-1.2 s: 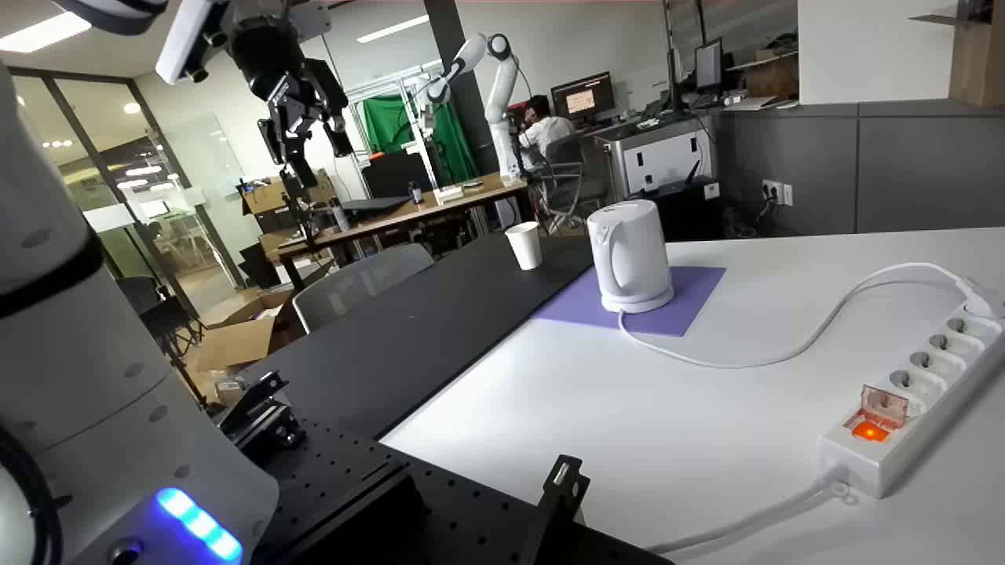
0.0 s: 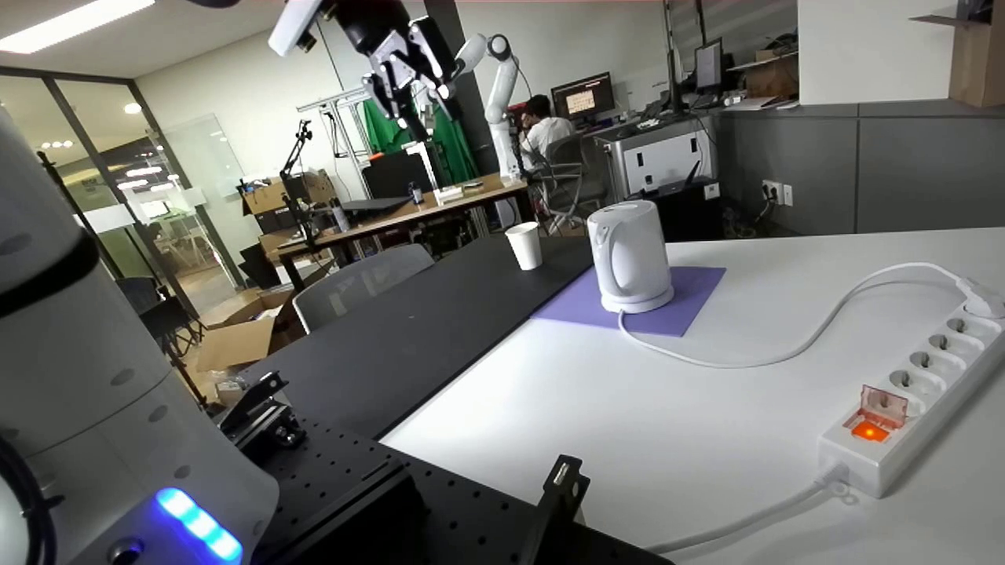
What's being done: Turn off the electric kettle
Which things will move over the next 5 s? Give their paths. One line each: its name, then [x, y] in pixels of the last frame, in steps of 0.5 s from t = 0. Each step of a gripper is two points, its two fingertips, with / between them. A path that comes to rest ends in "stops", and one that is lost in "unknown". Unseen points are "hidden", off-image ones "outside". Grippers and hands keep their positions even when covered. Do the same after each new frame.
gripper: [455, 116]/[422, 138] [539, 123]/[525, 128] [577, 120]/[577, 120] [578, 123]/[577, 123] [585, 165]/[584, 165] [587, 201]/[587, 201] [589, 222]/[589, 222] [598, 230]/[597, 230] [602, 234]/[601, 234] stops

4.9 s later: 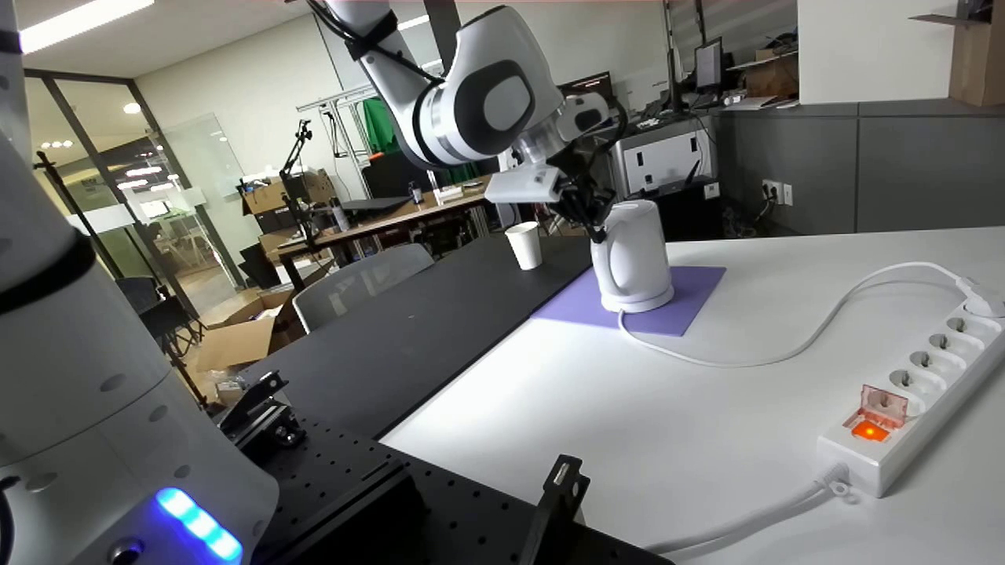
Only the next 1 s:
gripper: [601, 237]/[601, 237] [614, 267]/[614, 267] [608, 257]/[608, 257]

